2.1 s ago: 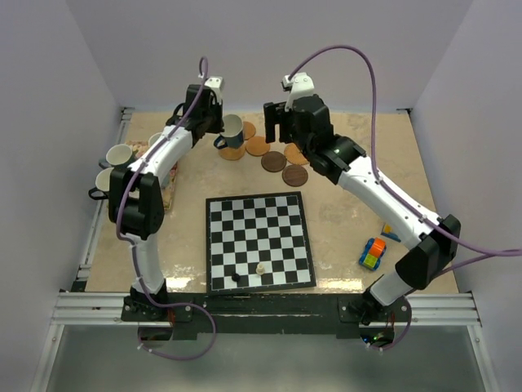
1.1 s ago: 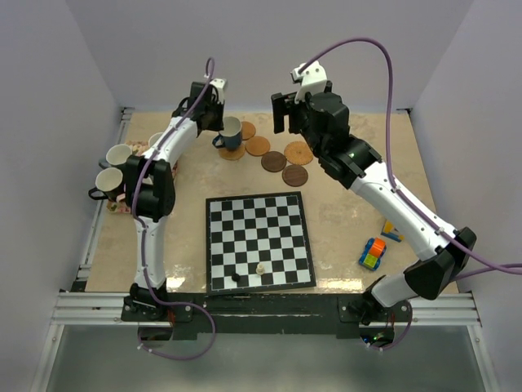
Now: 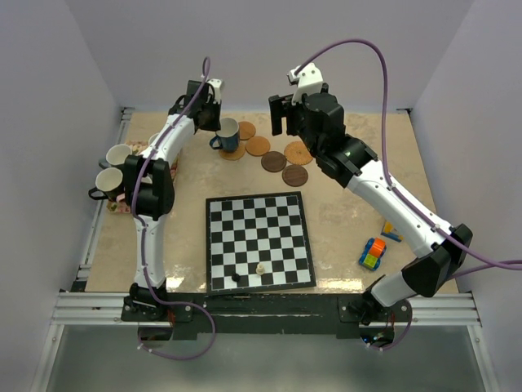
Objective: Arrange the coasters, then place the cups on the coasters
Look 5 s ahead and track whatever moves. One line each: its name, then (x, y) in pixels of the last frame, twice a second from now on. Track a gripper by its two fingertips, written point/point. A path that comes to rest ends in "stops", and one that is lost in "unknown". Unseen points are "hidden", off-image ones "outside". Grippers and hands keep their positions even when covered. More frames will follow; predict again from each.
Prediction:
robot's left gripper: (219, 126)/(219, 126) (219, 127)/(220, 128) (219, 127)/(220, 128) (217, 126)/(222, 127) (215, 129)/(228, 131) (209, 115)/(227, 118) (160, 112)/(184, 109) (92, 163)/(111, 152) (105, 166)/(117, 160) (108, 164)/(116, 160) (112, 162)/(113, 161)
robot's right gripper: (274, 111)/(303, 103) (274, 112)/(303, 104) (273, 114)/(302, 105) (272, 114)/(302, 106) (272, 114)/(302, 105) (274, 115)/(304, 106) (275, 121)/(304, 112) (281, 125)/(311, 116) stops

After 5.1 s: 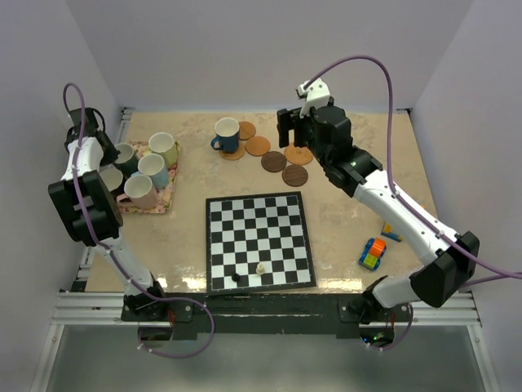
grey mug: (124, 158) (116, 147) (128, 119) (163, 107) (226, 139) (257, 166) (262, 170) (268, 174) (272, 177) (274, 171) (275, 164)
robot's left gripper: (111, 161)/(112, 160) (101, 150)/(103, 149) (94, 129)/(97, 129) (143, 91)/(146, 91) (227, 134)/(229, 135) (253, 154)/(254, 155) (260, 160)/(261, 161) (264, 161)/(264, 162) (261, 157)/(266, 165) (244, 143)/(258, 151) (250, 154)/(261, 156)
robot's right gripper: (279, 125)/(308, 116) (278, 123)/(307, 114) (279, 122)/(307, 114) (281, 120)/(311, 112) (280, 115)/(300, 98) (276, 149)/(290, 129) (272, 155)/(282, 134) (268, 158)/(275, 141) (269, 153)/(270, 152) (281, 142)/(282, 141) (283, 140)/(284, 139)

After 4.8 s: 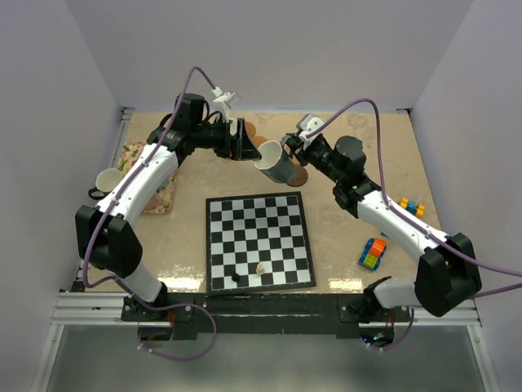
grey mug: (276, 162) (273, 167) (269, 162) (247, 151) (250, 144) (250, 144) (255, 148) (258, 140) (258, 127) (256, 122) (253, 119)
robot's left gripper: (247, 152)/(261, 155) (258, 158)/(263, 159) (256, 155)/(257, 155) (233, 145)/(234, 145) (238, 138)/(239, 138) (238, 139)/(238, 139) (237, 136)/(247, 138) (203, 114)/(226, 115) (182, 122)/(205, 120) (178, 121)/(202, 120) (177, 121)/(201, 120)
robot's right gripper: (283, 136)/(284, 135) (280, 142)/(281, 140) (275, 147)/(292, 128) (273, 128)/(293, 116) (256, 122)/(271, 117) (256, 138)/(265, 134) (264, 139)/(265, 138) (281, 126)/(281, 126) (270, 120)/(271, 120) (268, 114)/(268, 114) (265, 119)/(265, 119)

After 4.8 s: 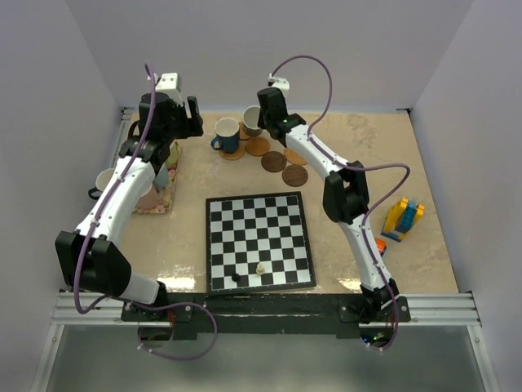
grey mug: (254, 121) (250, 118) (248, 116) (248, 118) (248, 118) (248, 120) (248, 122) (245, 118) stops
robot's left gripper: (177, 121)/(201, 120) (177, 122)/(200, 122) (176, 124)/(200, 124) (177, 124)/(200, 124) (177, 124)/(200, 124) (177, 123)/(201, 123) (177, 123)/(201, 122) (177, 122)/(201, 122) (179, 123)/(202, 123) (204, 105)/(224, 106) (223, 111)/(238, 111)
robot's right gripper: (266, 118)/(266, 118) (261, 115)/(262, 115) (259, 114)/(259, 114) (258, 115)/(259, 115) (258, 115)/(259, 115) (258, 115)/(258, 115) (258, 118)/(258, 118) (253, 109)/(258, 110) (248, 106)/(258, 106) (258, 86)/(273, 89) (277, 98)/(289, 101)

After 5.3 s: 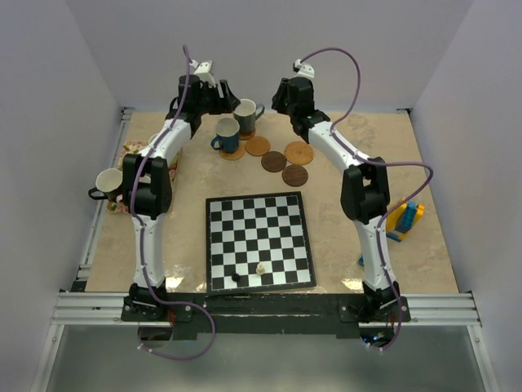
robot's left gripper: (224, 102)/(239, 102) (207, 105)/(223, 104) (199, 105)/(217, 106) (198, 110)/(216, 111) (198, 111)/(215, 112) (198, 113)/(215, 114) (198, 113)/(215, 114) (198, 115)/(215, 116) (196, 115)/(214, 116) (146, 132)/(167, 123) (106, 198)/(116, 180)
robot's right gripper: (274, 99)/(280, 100) (268, 119)/(268, 119) (267, 112)/(267, 112) (265, 115)/(265, 115) (263, 110)/(263, 110) (263, 110)/(263, 110) (262, 108)/(262, 108) (262, 108)/(262, 108) (265, 118)/(265, 118) (281, 78)/(289, 80) (293, 78)/(307, 81)

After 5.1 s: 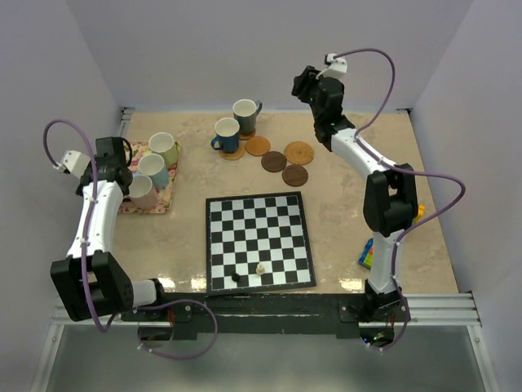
black mug: hidden hidden hidden (110, 184) (109, 183) (113, 151) (118, 113) (190, 112) (232, 134) (239, 150) (239, 154)
robot's left gripper: (106, 200)/(115, 181) (102, 211)/(107, 192) (98, 205)/(101, 187) (105, 199)/(108, 189) (102, 193)/(103, 192) (94, 180)/(94, 179) (98, 133)/(98, 132) (172, 87)/(173, 86) (232, 132)/(233, 132) (233, 136)/(234, 137) (233, 143)/(234, 143)
robot's right gripper: (297, 78)/(311, 81) (309, 77)/(321, 82) (302, 83)/(314, 86) (301, 83)/(312, 87) (301, 83)/(312, 87) (301, 82)/(312, 86) (300, 84)/(313, 88) (300, 68)/(315, 68) (272, 85)/(285, 78) (247, 134)/(259, 126) (241, 146)/(251, 139)

